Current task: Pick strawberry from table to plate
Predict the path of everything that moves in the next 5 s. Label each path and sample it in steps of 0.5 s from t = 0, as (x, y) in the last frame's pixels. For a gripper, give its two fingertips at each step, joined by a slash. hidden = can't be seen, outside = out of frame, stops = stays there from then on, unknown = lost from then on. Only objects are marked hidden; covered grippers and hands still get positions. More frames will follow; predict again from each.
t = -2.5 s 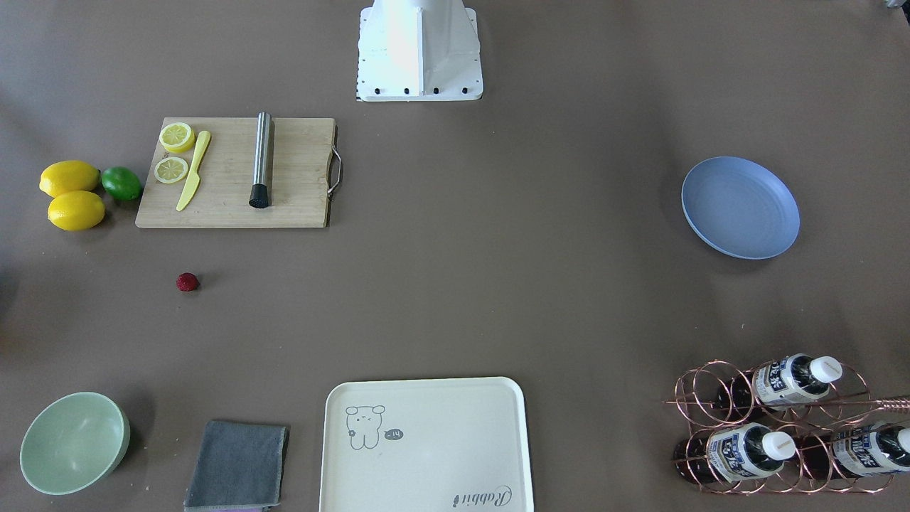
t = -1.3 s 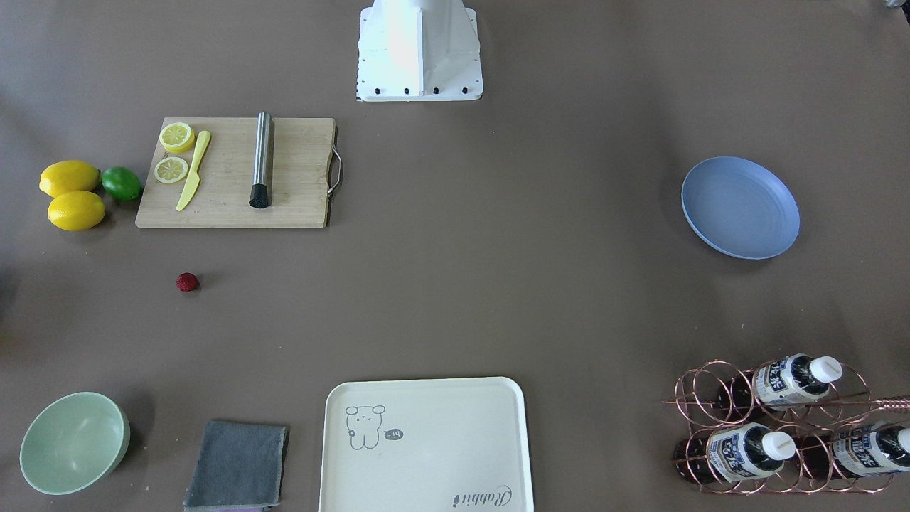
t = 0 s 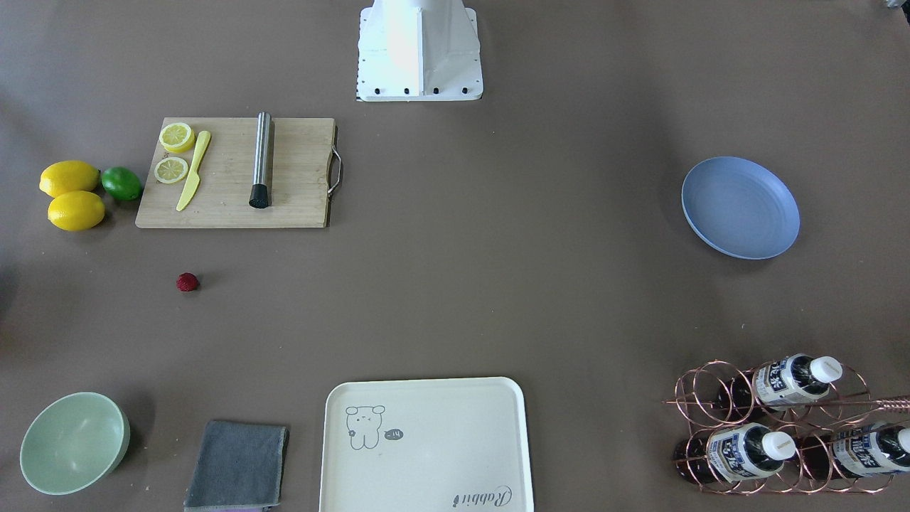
blue plate: (739, 208) (739, 208) (739, 208) (739, 208) (739, 208) (728, 213) (681, 234) (634, 255) (542, 263) (438, 267) (433, 267)
robot's left gripper: outside outside/(890, 196) (880, 226)/(837, 211) (850, 225)/(810, 211) (824, 228)/(786, 215) (808, 228)/(779, 217) (778, 225)/(775, 223) (715, 255)/(713, 254) (578, 286)/(576, 285) (501, 273)/(499, 272) (498, 269)/(477, 263)

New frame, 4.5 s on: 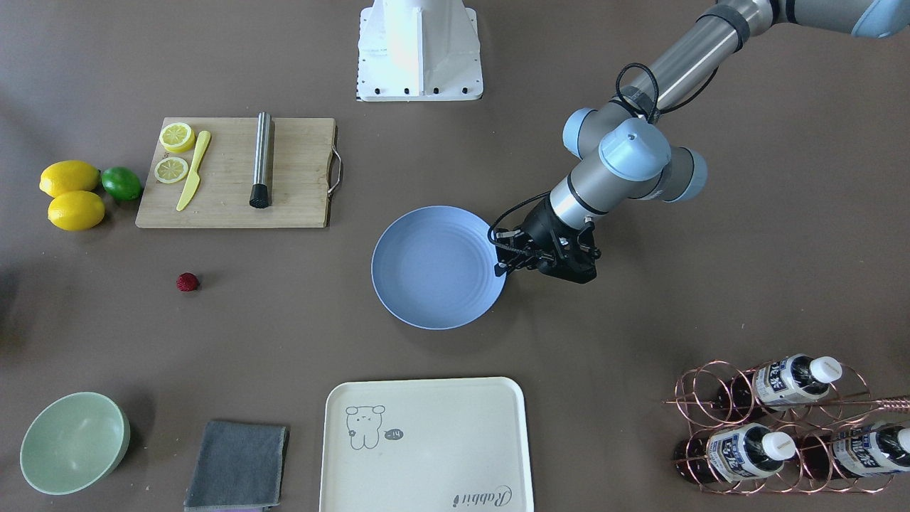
red strawberry: (188, 282) (188, 282) (188, 282) (188, 282) hidden hidden (194, 281) (247, 272) (298, 264) (346, 263) (395, 261)
robot's left gripper: (502, 273)/(500, 273) (497, 269)/(478, 264) (581, 282)/(539, 269) (730, 305)/(683, 287) (853, 299)/(802, 280) outside/(876, 268) outside/(878, 268) outside/(895, 266) outside outside outside
robot's right gripper: outside outside (53, 286)/outside (156, 304)/(103, 299) (193, 295)/(144, 289) (205, 288)/(162, 283) (204, 285)/(184, 283) (235, 279)/(218, 277) (329, 263)/(313, 259) (421, 260)/(405, 256) (438, 263)/(422, 259)

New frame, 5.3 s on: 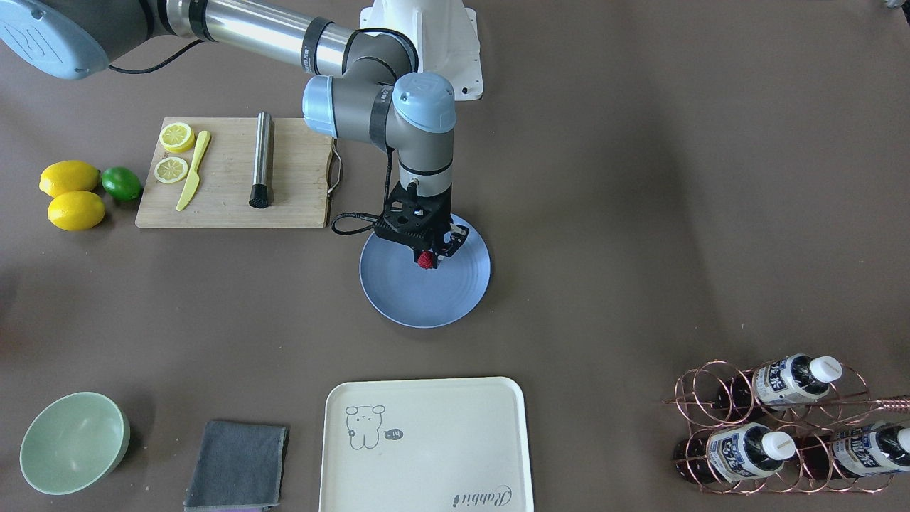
robot's right gripper: (435, 266)/(420, 262) (440, 269)/(410, 261) (446, 278)/(395, 266) (338, 298)/(281, 289) (148, 281)/(83, 282) outside outside outside stops

